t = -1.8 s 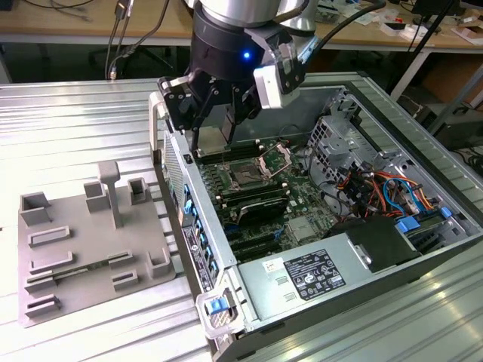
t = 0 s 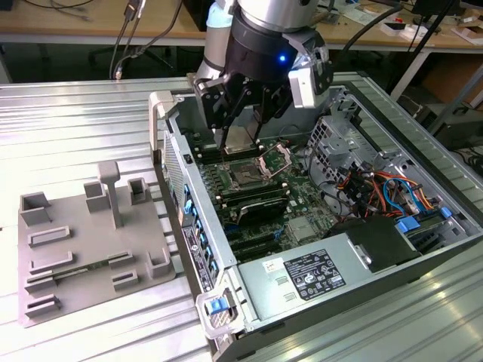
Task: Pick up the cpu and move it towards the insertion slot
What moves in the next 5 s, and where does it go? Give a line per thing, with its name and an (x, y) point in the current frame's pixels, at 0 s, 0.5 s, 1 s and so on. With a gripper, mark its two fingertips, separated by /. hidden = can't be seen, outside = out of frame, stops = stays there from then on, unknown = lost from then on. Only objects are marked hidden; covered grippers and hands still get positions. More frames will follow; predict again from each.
silver square CPU: (239, 138) (242, 138) (245, 139) (248, 139) (251, 140) (254, 140) (257, 140) (260, 140) (261, 141) stops
gripper: (248, 138)/(221, 143) (252, 138)/(224, 143) (254, 138)/(227, 143) (258, 138)/(231, 143) (261, 138)/(234, 143) (264, 139)/(238, 144) (267, 139)/(241, 144) (269, 140)/(244, 145) (271, 140)/(246, 145) stops

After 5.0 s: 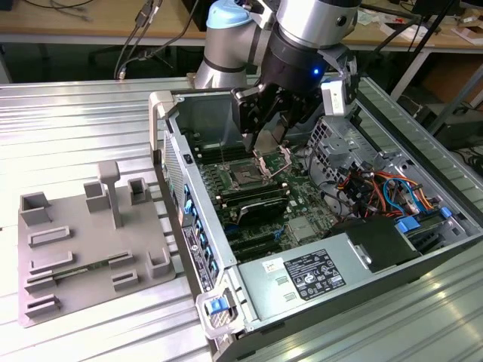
silver square CPU: (265, 142) (268, 142) (271, 143) (274, 144) (277, 144) (280, 145) (283, 145) (285, 145) (286, 145) stops
gripper: (274, 141)/(250, 146) (277, 141)/(252, 146) (279, 142)/(255, 147) (283, 143)/(260, 148) (286, 143)/(263, 148) (288, 144)/(266, 149) (290, 144)/(268, 149) (292, 144)/(269, 149) (293, 144)/(271, 149) stops

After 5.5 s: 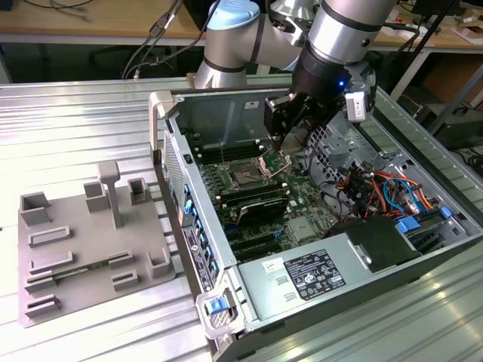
silver square CPU: (291, 143) (292, 142) (292, 141) (291, 139) (290, 138) (289, 136) (288, 135) (286, 132) (285, 130) (283, 128) (282, 126)
gripper: (297, 142)/(276, 147) (298, 141)/(277, 146) (299, 140)/(278, 145) (297, 139)/(276, 143) (296, 137)/(275, 141) (296, 136)/(275, 140) (294, 135)/(274, 139) (293, 132)/(272, 136) (291, 129)/(271, 133) (290, 127)/(270, 131) (289, 125)/(268, 128)

